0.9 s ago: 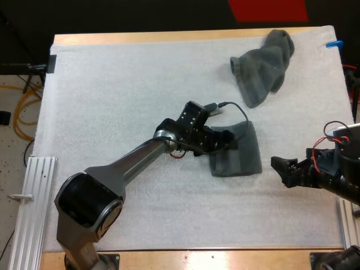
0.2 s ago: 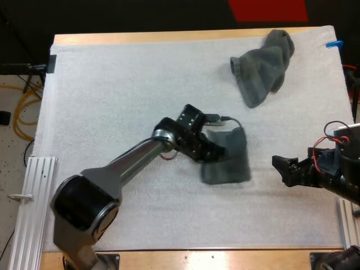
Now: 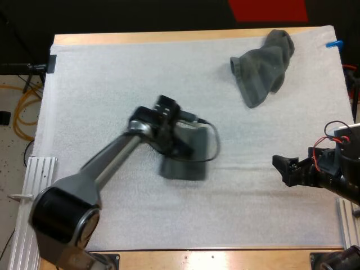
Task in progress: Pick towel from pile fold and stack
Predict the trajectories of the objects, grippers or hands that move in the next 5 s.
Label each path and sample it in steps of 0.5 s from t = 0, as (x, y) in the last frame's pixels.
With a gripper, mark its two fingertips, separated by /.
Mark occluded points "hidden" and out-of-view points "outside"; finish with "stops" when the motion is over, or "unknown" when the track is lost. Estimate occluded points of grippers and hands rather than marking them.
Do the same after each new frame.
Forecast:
folded grey towel: (184, 154) (109, 148) (104, 150) (98, 151) (93, 152) stops
robot's left gripper: (184, 148)/(185, 149) (103, 139)/(105, 139) (83, 140)/(91, 141) (69, 134)/(88, 136) (69, 109)/(91, 107) (93, 113)/(116, 118) (83, 117)/(107, 123) (57, 174)/(84, 179) (65, 222)/(90, 227) (72, 201)/(95, 203) (82, 190)/(104, 192)
robot's right gripper: (275, 162)/(308, 145) (275, 162)/(308, 145) (274, 163)/(306, 145) (273, 163)/(306, 146) (264, 154)/(294, 133) (273, 127)/(304, 111) (327, 137)/outside (344, 172)/outside (340, 203)/outside (336, 191)/outside (325, 197)/outside

